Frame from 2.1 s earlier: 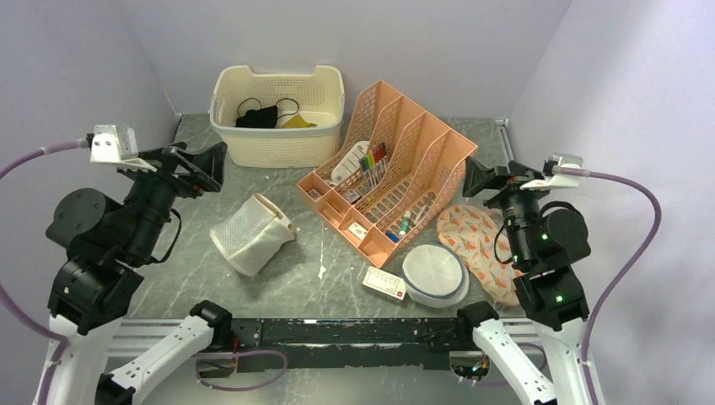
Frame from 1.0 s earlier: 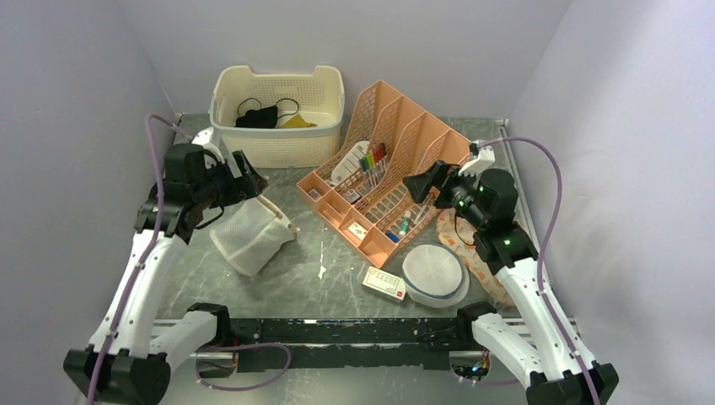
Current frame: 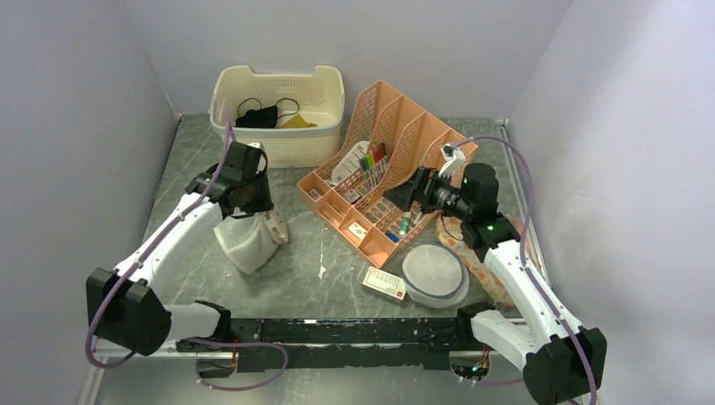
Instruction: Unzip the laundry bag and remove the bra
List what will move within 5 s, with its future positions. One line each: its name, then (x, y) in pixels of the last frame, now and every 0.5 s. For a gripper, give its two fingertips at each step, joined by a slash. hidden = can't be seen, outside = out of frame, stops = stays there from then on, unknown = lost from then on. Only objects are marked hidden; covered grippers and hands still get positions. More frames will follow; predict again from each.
white mesh laundry bag: (251, 234) (278, 216) (288, 230) stops
robot's left gripper: (267, 208)/(272, 207) (281, 199)/(282, 199) (291, 217)/(291, 217) stops
robot's right gripper: (385, 192)/(406, 192) (362, 206)/(380, 204) (315, 246)/(322, 242) (296, 250)/(299, 248) (294, 246)/(297, 245) (291, 244)/(294, 243) (292, 247)/(295, 246) (293, 246)/(297, 246) (293, 244)/(297, 244) (291, 244)/(294, 244) (303, 242)/(304, 242)

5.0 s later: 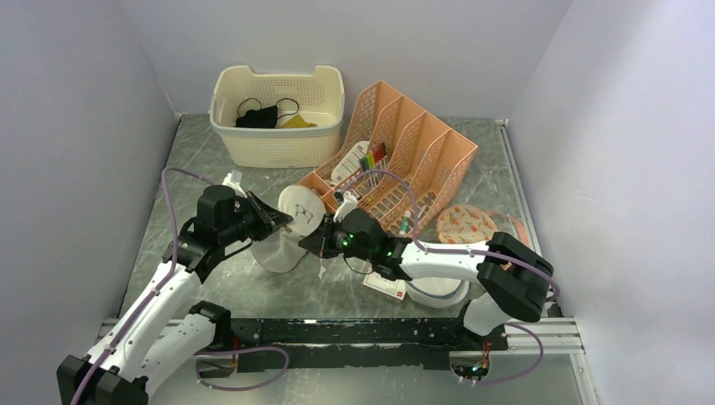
white mesh laundry bag: (287, 228) (291, 233) (293, 235) (295, 235) (295, 239) (303, 245) (307, 252) (306, 261) (307, 262) (319, 262) (312, 269)
dark blue bra: hidden hidden hidden hidden hidden hidden hidden hidden (314, 248) (332, 258) (325, 265)
robot's left gripper: (290, 219)/(291, 218) (287, 226)/(287, 225) (257, 223)/(280, 213) (275, 210)/(298, 212) (306, 228)/(321, 237) (304, 227)/(304, 227) (297, 235)/(306, 239) (302, 226)/(326, 234) (315, 232)/(316, 233) (305, 228)/(305, 228) (294, 230)/(318, 238)
robot's right gripper: (301, 242)/(302, 242) (332, 245)/(333, 245) (333, 242)/(334, 241) (326, 233)/(326, 232) (325, 233)/(326, 233) (329, 222)/(330, 222) (340, 223)/(341, 223) (330, 232)/(331, 232) (330, 233)/(331, 232) (338, 227)/(339, 226) (329, 239)/(329, 238)

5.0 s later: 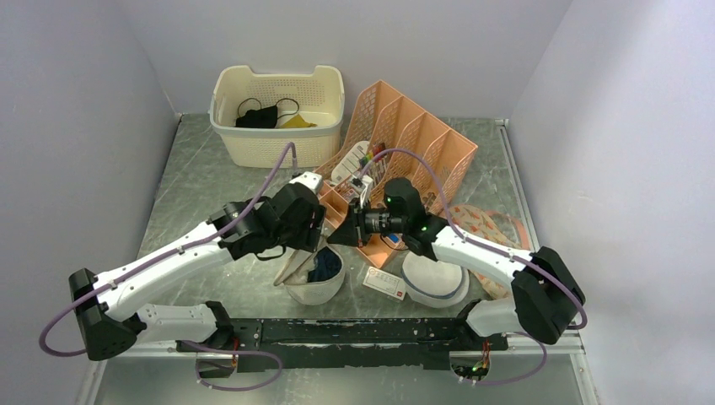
white mesh laundry bag: (312, 270) (313, 267) (319, 262) (317, 264) (314, 264) (316, 262) (317, 261) (322, 258) (322, 256) (313, 254) (306, 264)
dark blue bra: (324, 265) (325, 265) (336, 263) (335, 264) (332, 269) (335, 271) (335, 271) (342, 269) (341, 268) (336, 264) (334, 274)
robot's left gripper: (294, 231)/(318, 238) (309, 237)/(309, 237) (300, 228)/(300, 228) (292, 230)/(316, 238) (301, 231)/(301, 231) (299, 232)/(299, 232) (300, 229)/(300, 229) (305, 220)/(305, 220) (303, 214)/(303, 214) (275, 215)/(284, 216) (259, 223)/(291, 226)
robot's right gripper: (328, 239)/(328, 239) (326, 238)/(326, 238) (327, 229)/(327, 229) (325, 231)/(326, 230) (325, 233)/(325, 232) (319, 231)/(319, 231) (311, 238)/(311, 237) (333, 221)/(345, 213) (340, 248)/(356, 234) (346, 264)/(363, 253) (345, 256)/(363, 245)

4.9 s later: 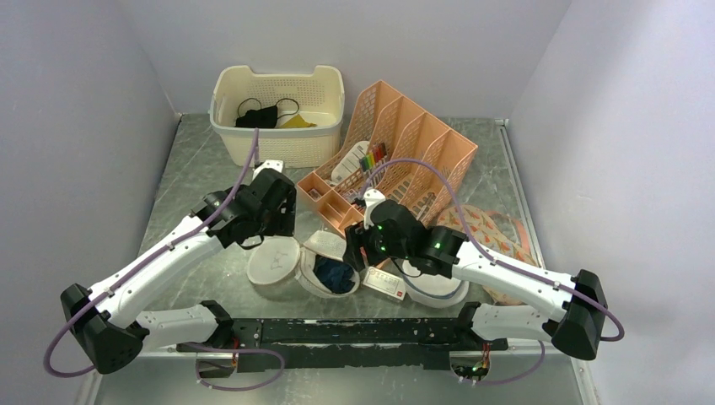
dark blue bra: (334, 274) (335, 271) (335, 269) (325, 264) (314, 266) (312, 267) (312, 267) (317, 268) (328, 273) (332, 270) (327, 259)
robot's left gripper: (256, 222)/(287, 225) (286, 252)/(312, 253) (303, 258)/(315, 259) (296, 243)/(296, 243) (288, 246)/(288, 246) (289, 249)/(289, 249) (290, 251)/(290, 251) (294, 263)/(294, 263) (301, 280)/(301, 280) (304, 282)/(304, 282) (308, 277)/(308, 277)
robot's right gripper: (345, 257)/(363, 246) (345, 255)/(364, 244) (343, 255)/(361, 243) (332, 257)/(350, 245) (322, 256)/(336, 247) (327, 277)/(337, 272) (325, 277)/(328, 276) (315, 248)/(316, 248) (327, 255)/(328, 254) (348, 260)/(349, 259) (332, 236)/(334, 236)

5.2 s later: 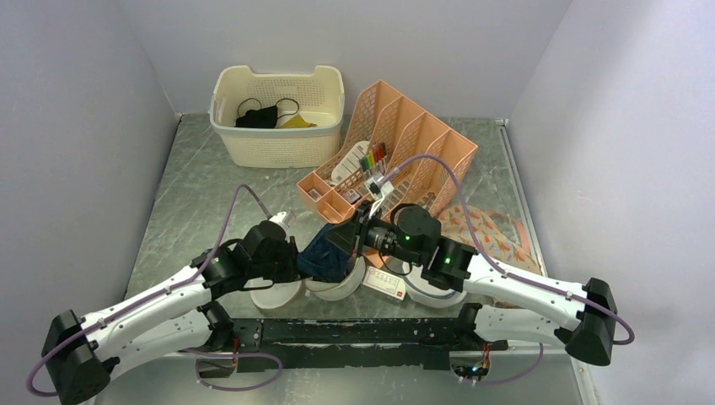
white mesh laundry bag: (312, 277) (313, 277) (308, 277) (305, 276) (304, 275) (304, 274) (303, 273) stops
dark blue bra: (325, 254) (324, 250) (327, 227) (333, 181) (326, 135) (307, 104) (296, 118) (318, 123) (324, 124) stops
grey bra with black straps: hidden hidden (325, 269) (322, 268) (319, 267) (317, 267) (316, 266) (314, 265) stops
robot's left gripper: (310, 273)/(310, 273) (310, 271)/(310, 271) (304, 267)/(304, 267) (295, 267)/(295, 267) (293, 265)/(293, 265) (291, 265)/(291, 265) (292, 263)/(292, 263) stops
robot's right gripper: (322, 232)/(323, 231) (327, 211)/(328, 210) (325, 192)/(326, 191) (322, 131)/(323, 130) (301, 57)/(303, 56) (278, 65)/(279, 65) (277, 104)/(279, 103) (284, 114)/(312, 104) (296, 225)/(314, 211) (311, 275)/(317, 269) (314, 290)/(317, 287)

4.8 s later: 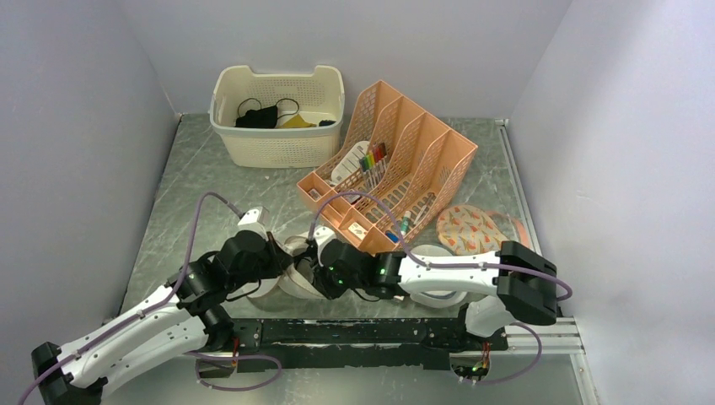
white mesh laundry bag: (299, 270) (299, 270) (299, 272) (298, 273) (297, 272) (297, 274) (295, 278) (294, 269) (292, 260) (298, 251) (292, 260)
grey bra with black straps: (308, 264) (310, 267) (313, 273) (311, 271) (313, 270) (312, 269) (303, 267) (299, 240) (295, 218) (295, 209) (288, 208)
robot's left gripper: (292, 258)/(292, 258) (293, 263)/(293, 263) (296, 268)/(296, 268) (297, 273)/(297, 273) (297, 274)/(297, 274) (294, 267)/(294, 267) (291, 269)/(291, 269) (292, 265)/(292, 265) (292, 263)/(292, 263) (296, 259)/(296, 259) (295, 258)/(295, 258)
robot's right gripper: (315, 288)/(319, 284) (317, 272)/(321, 270) (314, 265)/(324, 261) (311, 271)/(322, 266) (310, 262)/(312, 261) (314, 267)/(316, 266) (300, 273)/(302, 271) (305, 236)/(307, 235) (299, 212)/(301, 211) (303, 192)/(305, 192) (303, 195)/(304, 196)

